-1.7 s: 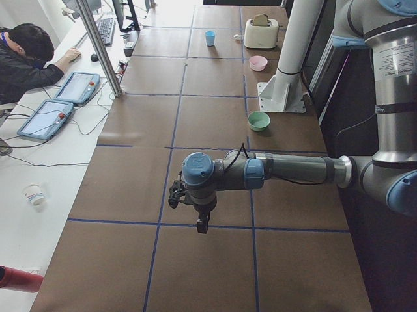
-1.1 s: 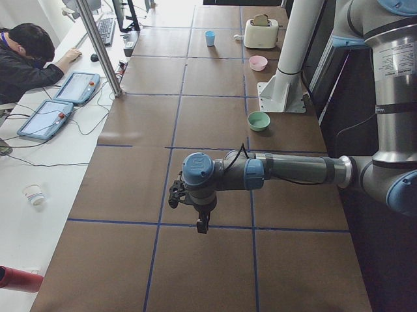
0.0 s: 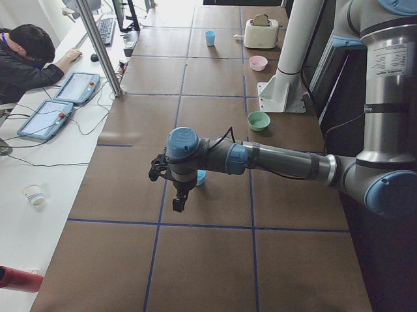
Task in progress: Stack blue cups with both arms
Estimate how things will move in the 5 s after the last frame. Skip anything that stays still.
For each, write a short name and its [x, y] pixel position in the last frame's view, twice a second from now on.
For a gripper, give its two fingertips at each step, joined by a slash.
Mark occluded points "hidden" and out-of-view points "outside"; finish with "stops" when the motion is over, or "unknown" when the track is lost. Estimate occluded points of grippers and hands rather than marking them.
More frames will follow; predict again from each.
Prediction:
light blue cup: [197, 175] [197, 175] [197, 175] [197, 175] [197, 175] [197, 175] [196, 152] [195, 129] [194, 106] [198, 99] [202, 92]
robot's left gripper: [183, 209]/[191, 187] [185, 201]/[192, 181] [195, 190]/[197, 171] [199, 187]/[200, 170] [197, 190]/[198, 173] [197, 189]/[198, 178] [199, 178]/[199, 177] [191, 152]/[191, 151] [192, 112]/[192, 111] [200, 94]/[200, 93] [204, 95]/[204, 94]

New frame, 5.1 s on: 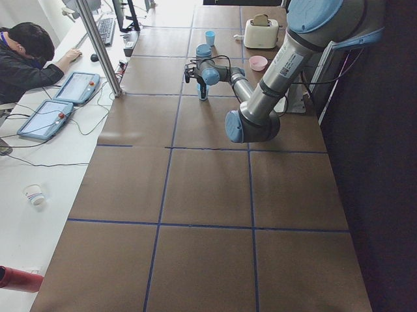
robot's left gripper: [204, 97]/[204, 93] [202, 94]/[202, 83] [194, 103]/[198, 91] [176, 146]/[184, 132] [188, 208]/[195, 186] [203, 227]/[208, 203] stops
robot's right gripper: [217, 4]/outside [217, 4]/outside [217, 5]/outside [216, 5]/[214, 0] [213, 4]/outside [209, 9]/[209, 4] [208, 23]/[207, 18] [208, 32]/[208, 27] [210, 36]/[210, 31] [210, 39]/[210, 36] [209, 38]/[209, 37]

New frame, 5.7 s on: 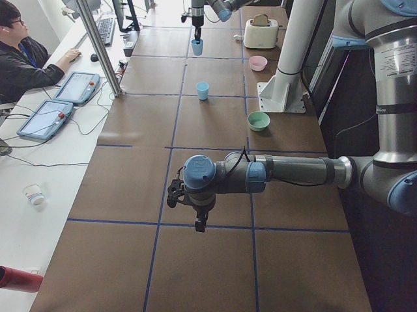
light blue cup: [197, 47] [201, 62] [204, 74] [202, 79] [203, 88] stops
robot's right gripper: [198, 46]/[198, 46] [202, 63]/[202, 62] [205, 73]/[205, 73] [203, 77]/[203, 77] [202, 80]/[205, 76] [195, 72]/[200, 65] [187, 44]/[188, 37] [197, 17]/[195, 12] [213, 6]/[211, 1] [219, 5]/[217, 1] [219, 5]/[218, 1]

